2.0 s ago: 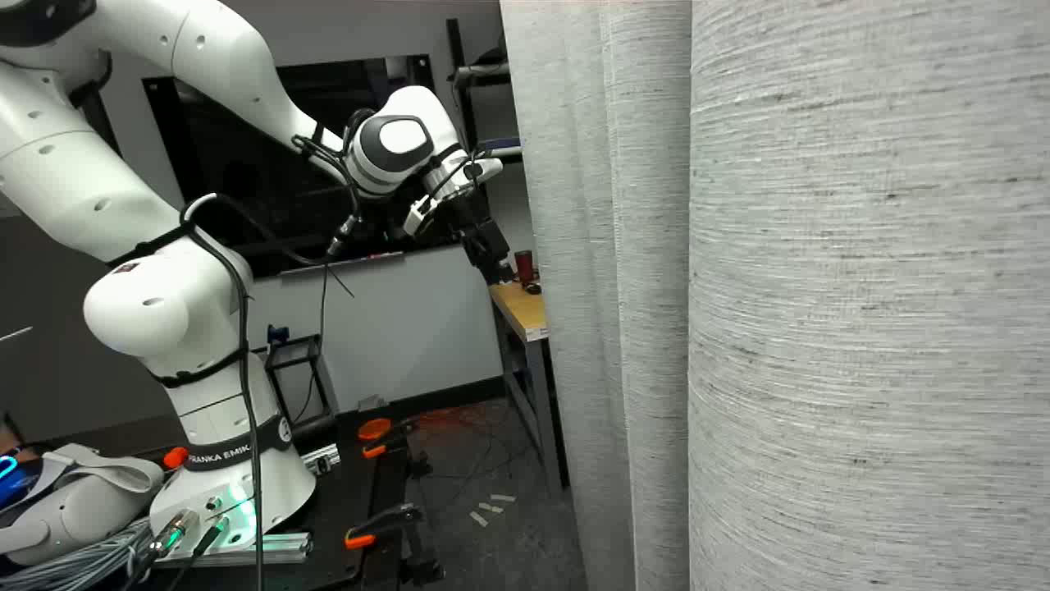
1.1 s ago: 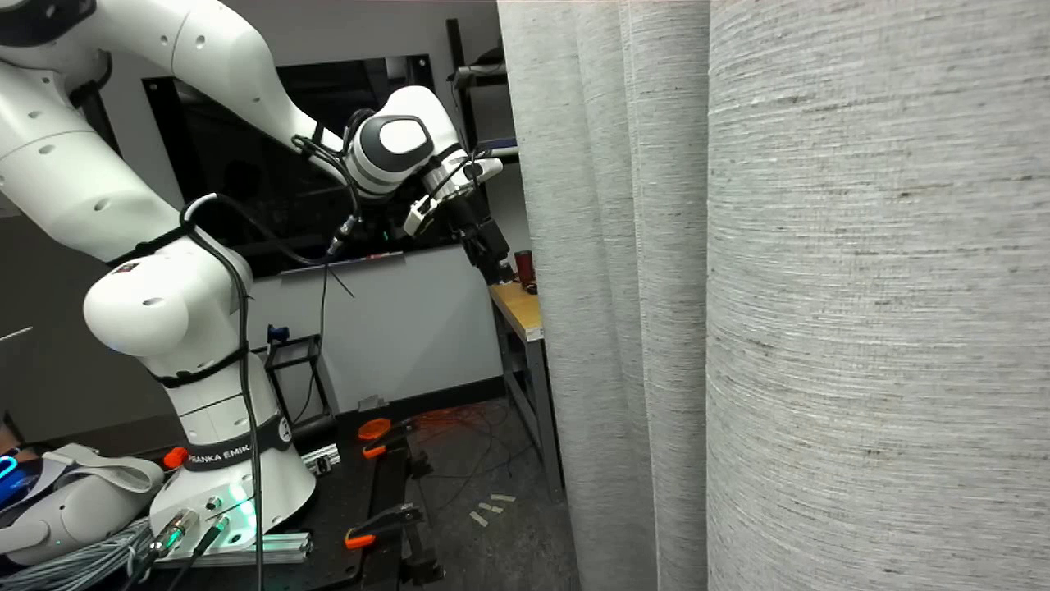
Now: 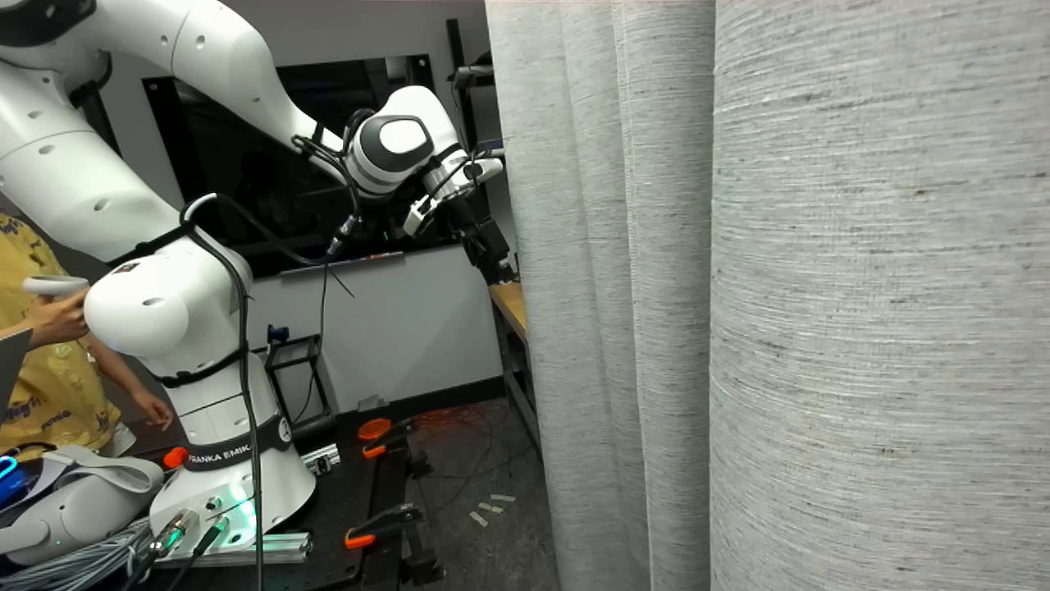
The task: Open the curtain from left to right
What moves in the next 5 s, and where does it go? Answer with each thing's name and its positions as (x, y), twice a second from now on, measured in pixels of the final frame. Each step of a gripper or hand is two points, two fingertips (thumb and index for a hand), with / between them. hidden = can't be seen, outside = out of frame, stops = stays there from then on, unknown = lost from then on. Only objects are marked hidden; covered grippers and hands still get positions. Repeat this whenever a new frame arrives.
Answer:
light grey curtain: (784, 289) (786, 289) (786, 289) (787, 289) (789, 289) (789, 289) (792, 289) (792, 289) (792, 289) (798, 289) (807, 289)
human hand on the left: (66, 291)/(90, 292) (69, 294)/(93, 297) (72, 292)/(96, 294) (74, 280)/(98, 279) (75, 261)/(97, 269) (77, 249)/(104, 263) (83, 241)/(111, 253) (95, 232)/(122, 243) (109, 223)/(136, 233) (119, 218)/(146, 228) (107, 223)/(133, 235)
human hand on the right: (151, 422)/(166, 428) (129, 433)/(138, 444) (128, 435)/(137, 447) (129, 435)/(139, 447) (130, 435)/(139, 447) (130, 435)/(139, 447) (130, 435)/(139, 447) (130, 434)/(139, 445) (130, 432)/(138, 445) (128, 432)/(138, 445) (102, 435)/(118, 447)
gripper: (510, 279)/(495, 282) (510, 279)/(495, 282) (510, 279)/(495, 282) (511, 277)/(495, 280) (522, 255)/(508, 261) (540, 217)/(526, 226) (547, 194)/(530, 202) (544, 187)/(526, 194) (561, 152)/(542, 163) (576, 124)/(563, 137) (583, 139)/(579, 143)

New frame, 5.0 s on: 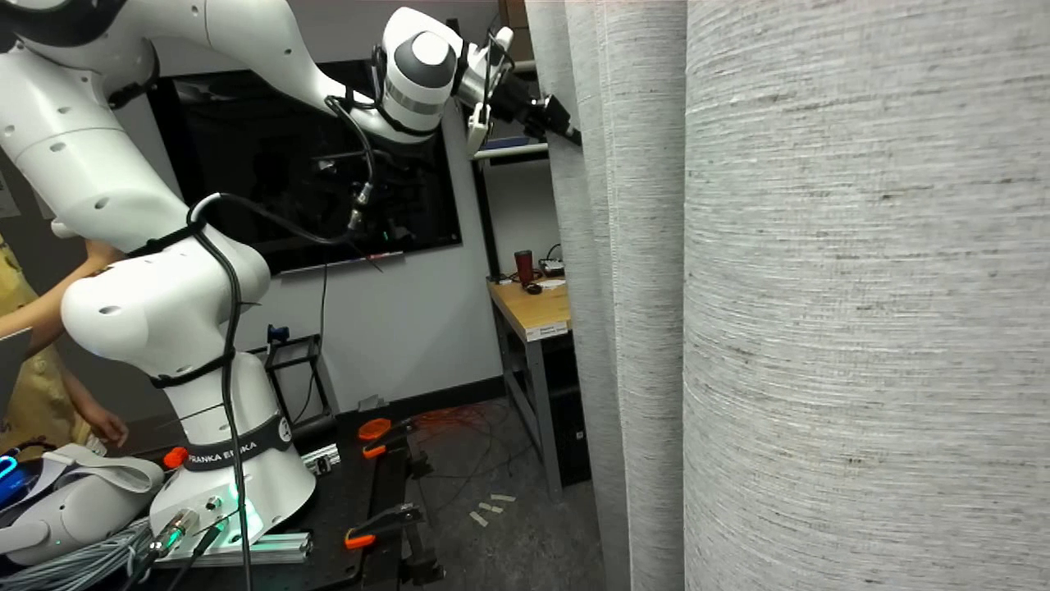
light grey curtain: (807, 289) (815, 289) (818, 289) (817, 289) (818, 292) (803, 292) (769, 289) (593, 292) (730, 289) (761, 290) (761, 291)
human hand on the left: (107, 223)/(133, 235) (88, 232)/(114, 246) (57, 227)/(82, 239) (21, 226)/(47, 231) (5, 236)/(34, 241) outside outside outside outside outside outside
human hand on the right: (102, 435)/(118, 447) (43, 453)/(58, 462) outside outside outside outside outside outside outside outside outside
gripper: (583, 139)/(579, 143) (594, 144)/(594, 144) (602, 141)/(601, 142) (601, 137)/(600, 137) (620, 117)/(619, 118) (642, 47)/(641, 49) outside outside outside (568, 20)/(566, 24) (540, 66)/(538, 69)

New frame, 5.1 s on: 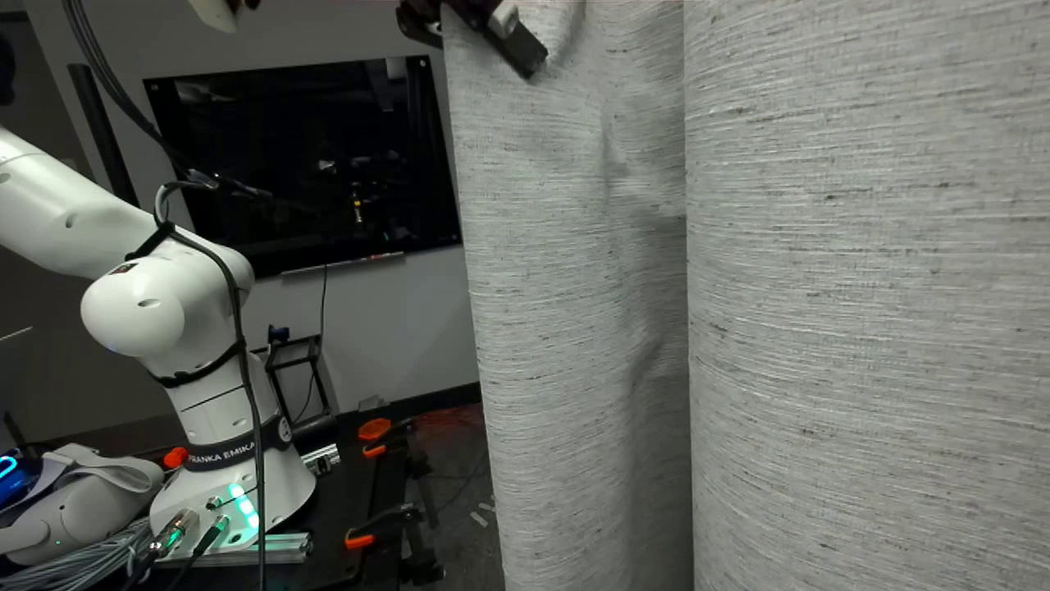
light grey curtain: (760, 291) (749, 291) (745, 291) (745, 291) (748, 291) (772, 292) (796, 293) (826, 293) (855, 292) (851, 292) (827, 295)
gripper: (536, 69)/(534, 71) (512, 79)/(510, 82) (503, 81)/(500, 84) (502, 81)/(500, 84) (502, 81)/(500, 84) (504, 79)/(502, 82) (554, 88)/(551, 90) (650, 83)/(646, 86) outside/(754, 4) outside outside

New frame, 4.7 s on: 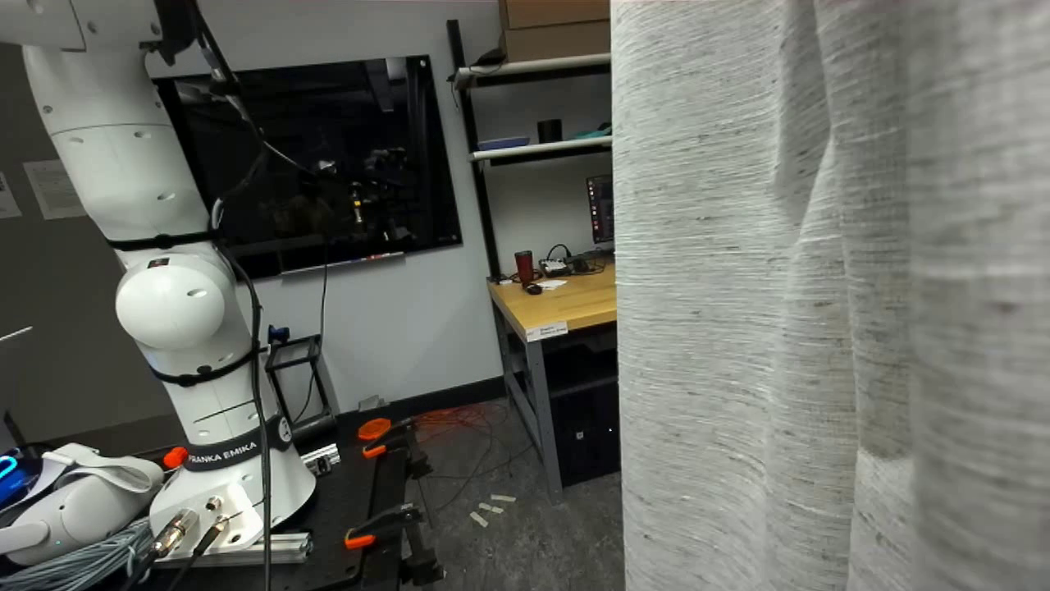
light grey curtain: (833, 294) (822, 295) (827, 295) (806, 293) (802, 295) (814, 293) (845, 297) (881, 307) hidden hidden (963, 300)
gripper: outside outside (724, 55)/(718, 59) (576, 119)/(573, 121) (585, 127)/(581, 129) (588, 128)/(584, 130) (669, 112)/(665, 114) (818, 76)/(814, 79) outside outside outside

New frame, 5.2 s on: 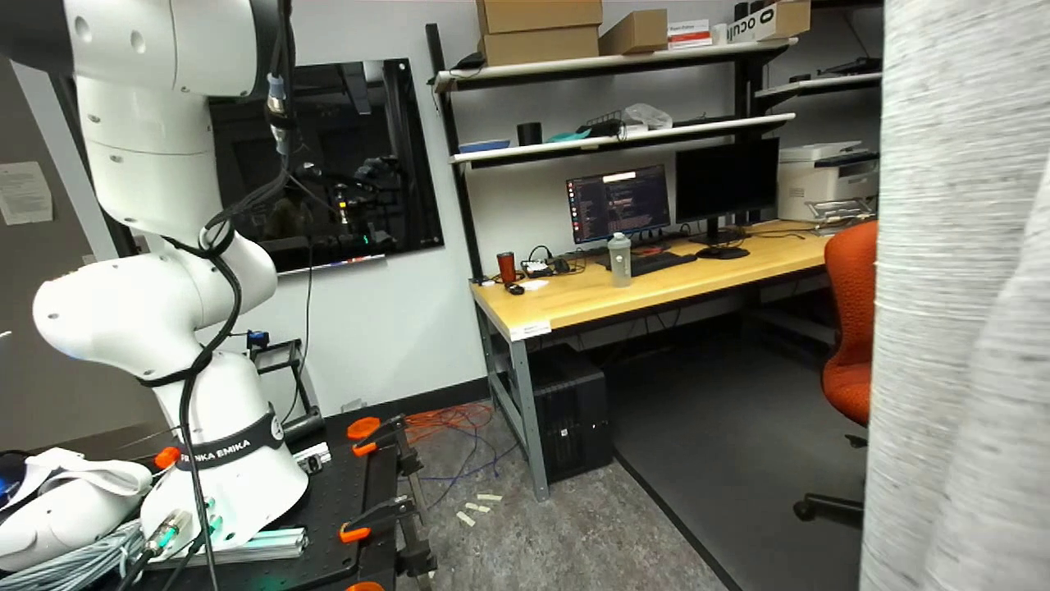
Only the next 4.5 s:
light grey curtain: (963, 300) (901, 300) (878, 300) (836, 297) (824, 296) (825, 294) (829, 292) (833, 291) (825, 291) (810, 291)
gripper: outside outside (874, 48)/(867, 53) (690, 101)/(685, 104) (649, 97)/(645, 100) (655, 101)/(651, 103) (672, 90)/(644, 108) (690, 60)/(618, 108) outside/(597, 59) outside/(561, 38)

